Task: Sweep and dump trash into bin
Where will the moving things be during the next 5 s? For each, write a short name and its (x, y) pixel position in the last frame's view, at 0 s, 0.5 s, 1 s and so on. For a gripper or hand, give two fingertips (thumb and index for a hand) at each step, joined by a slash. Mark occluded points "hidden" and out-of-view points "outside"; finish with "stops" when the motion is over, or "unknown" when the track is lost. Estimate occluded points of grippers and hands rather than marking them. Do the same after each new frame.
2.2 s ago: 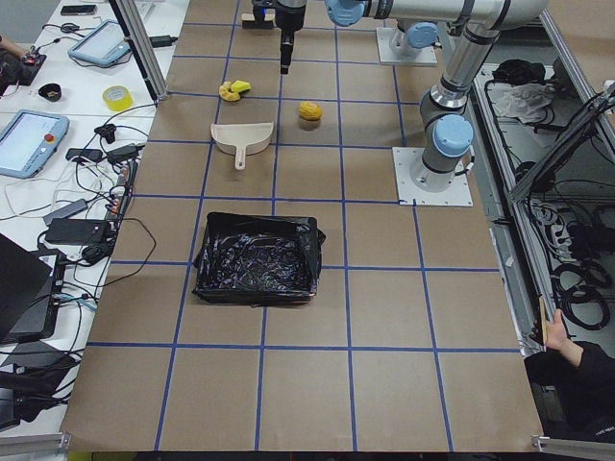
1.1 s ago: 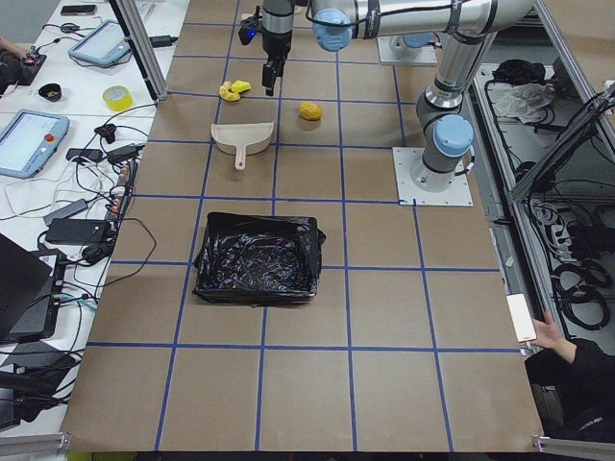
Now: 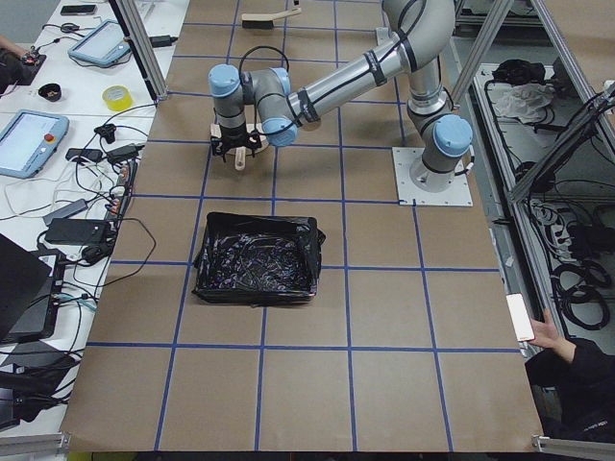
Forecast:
hand brush with black bristles: (266, 19) (266, 19) (266, 19) (266, 19) (266, 19) (265, 18) (274, 44) hidden hidden hidden hidden
smartphone: (520, 317) (521, 317) (521, 316) (526, 312) (534, 304) (543, 296) (540, 297) (536, 298) (532, 298) (532, 299) (540, 304)
human hand on the right: (531, 321)/(547, 309) (533, 320)/(547, 308) (534, 320)/(547, 308) (537, 316)/(550, 304) (544, 310)/(557, 298) (550, 303)/(564, 292) (549, 304)/(562, 294) (545, 305)/(559, 294) (542, 305)/(555, 295) (542, 306)/(555, 296) (552, 308)/(563, 300)
robot's right gripper: (296, 4)/outside (294, 18)/(292, 6) (294, 21)/(292, 11) (293, 19)/(292, 15) (292, 16)/(292, 12) (293, 19)/(293, 15) (302, 43)/(302, 38) (293, 59)/(293, 54) (275, 69)/(275, 64) (278, 85)/(277, 81) (288, 107)/(288, 103)

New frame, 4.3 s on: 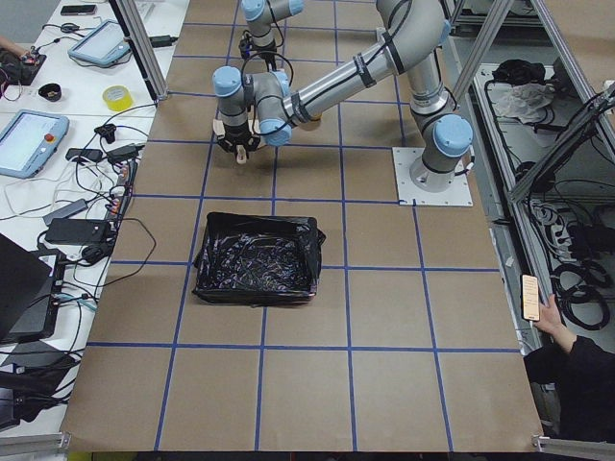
beige dustpan: (243, 134) (243, 134) (244, 135) (254, 137) (266, 139) (281, 140) (297, 141) stops
hand brush with black bristles: hidden hidden (246, 113) hidden hidden hidden hidden hidden (307, 122) (303, 109) (296, 89)
orange-yellow bread roll: (309, 111) (309, 111) (309, 111) hidden hidden hidden (309, 111) (309, 123) (308, 136) stops
smartphone: (529, 298) (537, 302) (543, 306) (528, 300) (518, 296) (515, 297) stops
human hand on the right: (539, 305)/(553, 295) (548, 307)/(560, 299) (557, 309)/(567, 302) (540, 301)/(552, 296) (529, 296)/(540, 292) (524, 297)/(535, 292) (520, 299)/(530, 293) stops
human hand on the left: outside outside (574, 405)/(563, 402) (589, 373)/(583, 365) (594, 352)/(593, 341) (585, 349)/(586, 339) (576, 346)/(579, 336) (574, 346)/(577, 336) (572, 346)/(576, 336) (564, 342)/(565, 332) (551, 337)/(548, 326)
robot's left gripper: (239, 158)/(248, 157) (239, 158)/(248, 157) (239, 158)/(248, 157) (244, 157)/(253, 157) (260, 161)/(269, 162) (286, 163)/(295, 163) (294, 163)/(303, 163) stops
robot's right gripper: (275, 78)/(274, 73) (285, 99)/(284, 95) (295, 119)/(294, 115) (293, 104)/(292, 99) (299, 65)/(299, 61) (337, 62)/(339, 57) (363, 85)/(365, 80) (355, 109)/(356, 104) (342, 125)/(343, 120) (339, 124)/(340, 119) (340, 109)/(339, 104)

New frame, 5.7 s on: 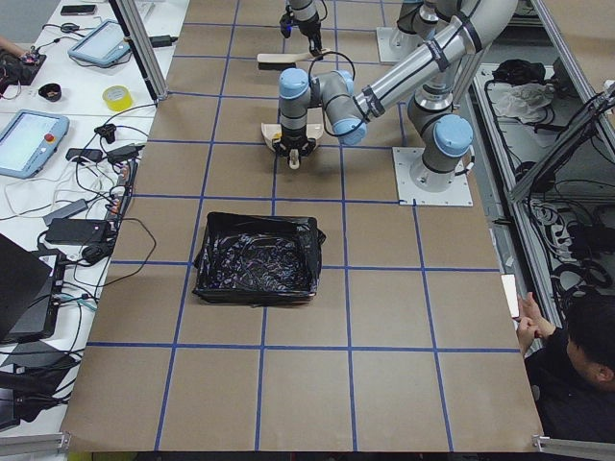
beige dustpan: (292, 137) (277, 131) (261, 124) (252, 131) (248, 153) (251, 178) (259, 208) (267, 238) (270, 254) (270, 262) (269, 263)
hand brush with black bristles: (287, 60) (279, 42) (270, 24) (266, 16) stops
curved pale yellow croissant: (282, 137) (268, 132) (255, 126) (245, 136) (240, 161) (242, 189) (251, 218) (260, 246) (262, 255) (258, 259) (252, 261)
yellow sponge piece: hidden hidden hidden (264, 138) (262, 160) (266, 185) (276, 213) (284, 240) (282, 251) (275, 255) (268, 257)
orange-yellow bread roll: (303, 137) (284, 122) (266, 107) (260, 111) (266, 134) (273, 158) (279, 183) (285, 207) hidden hidden (266, 237)
human hand on the right: (520, 300)/(529, 293) (518, 302)/(524, 296) (517, 305)/(519, 298) (517, 306)/(518, 299) (518, 304)/(519, 298) (519, 304)/(520, 298) (520, 304)/(519, 298) (520, 304)/(519, 298) (520, 304)/(519, 298) (519, 304)/(520, 296) (519, 302)/(523, 295)
human hand on the left: (533, 328)/(525, 318) (529, 324)/(522, 314) (525, 320)/(519, 311) (523, 318)/(518, 310) (524, 319)/(519, 311) (527, 320)/(519, 310) (530, 322)/(520, 308) stops
robot's left gripper: (290, 163)/(299, 163) (286, 162)/(295, 161) (277, 158)/(287, 156) (272, 167)/(281, 163) (279, 194)/(288, 187) (292, 219)/(300, 211) (310, 248)/(318, 239) (315, 272)/(324, 263) (309, 278)/(319, 270) (306, 280)/(318, 272) (284, 253)/(298, 248)
robot's right gripper: (322, 64)/(322, 59) (305, 31)/(305, 26) (297, 16)/(297, 12) (292, 14)/(292, 10) (293, 18)/(293, 14) (293, 19)/(293, 15) (291, 21)/(291, 14) (289, 19)/(288, 8) (286, 1)/outside outside outside

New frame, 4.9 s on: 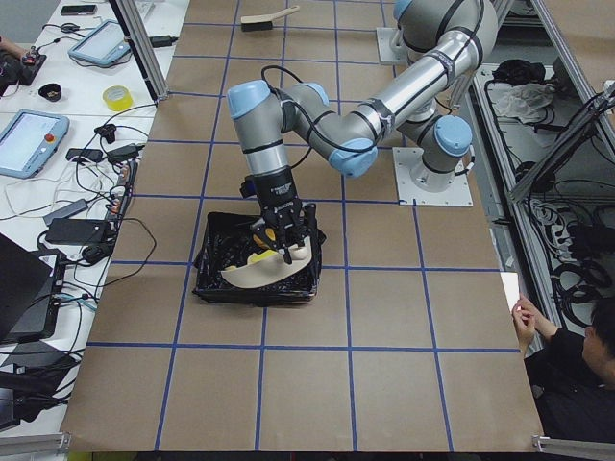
beige dustpan: (269, 266) (267, 254) (265, 242) (260, 232) (253, 204) (244, 167) (237, 135) (237, 135) (239, 138) (240, 141) (241, 144)
curved pale yellow croissant: (254, 260) (247, 265) (241, 270) stops
yellow sponge piece: (268, 255) (269, 261) (270, 267) (274, 280) (275, 285) stops
human hand on the left: (530, 318)/(515, 307) (548, 331)/(538, 319) (564, 344)/(560, 330) (571, 347)/(566, 334) (569, 349)/(564, 336) (564, 351)/(559, 338) (559, 353)/(554, 339) (559, 353)/(554, 339) (558, 352)/(553, 338) (557, 351)/(552, 336) (557, 347)/(551, 332)
robot's left gripper: (293, 267)/(306, 260) (274, 231)/(288, 227) (278, 232)/(292, 229) (269, 234)/(284, 231) (249, 211)/(262, 211) (238, 183)/(250, 182) (229, 163)/(240, 164) (226, 161)/(236, 162) stops

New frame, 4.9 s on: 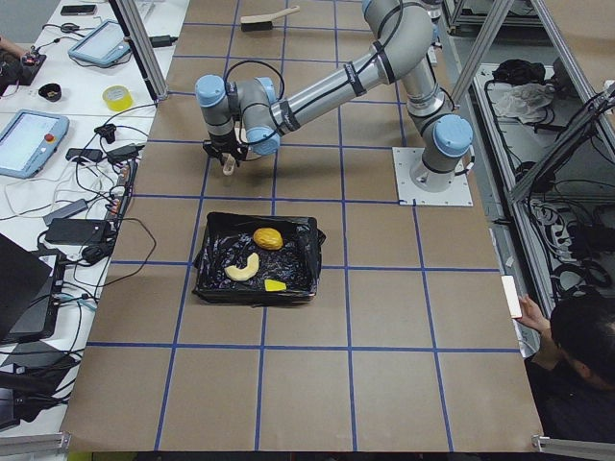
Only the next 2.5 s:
human hand on the left: (556, 350)/(551, 335) (555, 338)/(549, 325) (541, 329)/(532, 320) (537, 329)/(526, 320) stops
robot's left gripper: (225, 165)/(238, 166) (219, 154)/(241, 155) (221, 124)/(244, 123) (244, 95)/(266, 88) (266, 87)/(281, 71) (281, 81)/(285, 60)

